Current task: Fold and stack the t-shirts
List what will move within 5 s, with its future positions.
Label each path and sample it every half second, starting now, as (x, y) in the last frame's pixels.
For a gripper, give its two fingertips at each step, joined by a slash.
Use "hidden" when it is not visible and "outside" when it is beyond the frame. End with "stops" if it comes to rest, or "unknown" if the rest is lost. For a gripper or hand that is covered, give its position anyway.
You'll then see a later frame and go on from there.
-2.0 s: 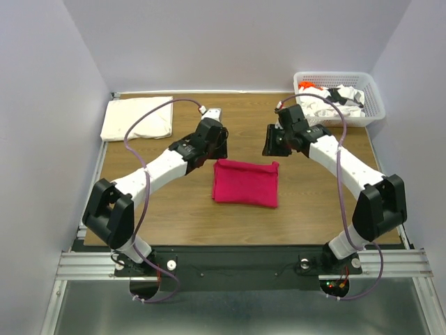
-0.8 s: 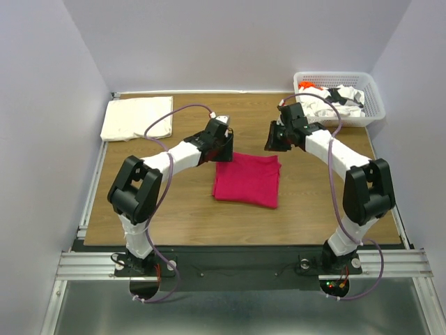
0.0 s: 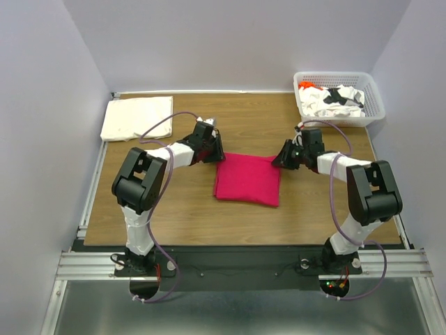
robot's left gripper: (218, 159)/(225, 158) (225, 166)/(233, 166) (225, 198)/(225, 198) (208, 183)/(221, 181) (185, 184)/(200, 179) (183, 186)/(198, 181) (183, 188)/(198, 183) (177, 189)/(196, 182) (166, 187)/(184, 178) (168, 186)/(187, 178) (187, 185)/(204, 175)
robot's right gripper: (271, 163)/(273, 163) (260, 172)/(262, 173) (269, 201)/(269, 201) (238, 175)/(240, 175) (232, 194)/(233, 195) (248, 158)/(250, 158) (264, 162)/(266, 163) (236, 166)/(247, 163) (213, 198)/(225, 189) (225, 192)/(226, 191) (228, 188)/(228, 188)

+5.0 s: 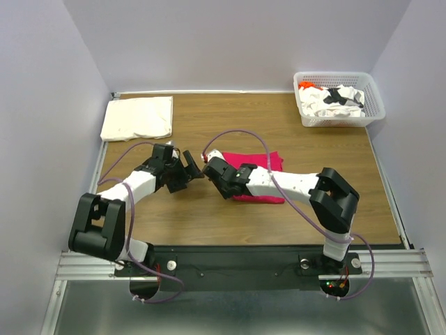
folded magenta t-shirt: (252, 177) (251, 179) (247, 181) (212, 143) (166, 116) (154, 113) (147, 114) (139, 117) stops
robot's left gripper: (187, 185)/(204, 175) (212, 180)/(226, 169) (230, 178)/(236, 174) (199, 139)/(199, 139) (159, 97)/(160, 97) (135, 101)/(136, 101) (122, 104)/(133, 107) (112, 103)/(131, 102) (114, 107)/(137, 98) (74, 169)/(101, 153) (75, 195)/(97, 177)
robot's right gripper: (228, 188)/(228, 188) (225, 187)/(225, 187) (221, 183)/(221, 183) (218, 187)/(235, 178) (231, 192)/(250, 182) (233, 195)/(252, 184) (236, 198)/(254, 187) (245, 188)/(266, 179) (312, 148)/(336, 155) (346, 138)/(373, 152) (359, 155)/(387, 166)

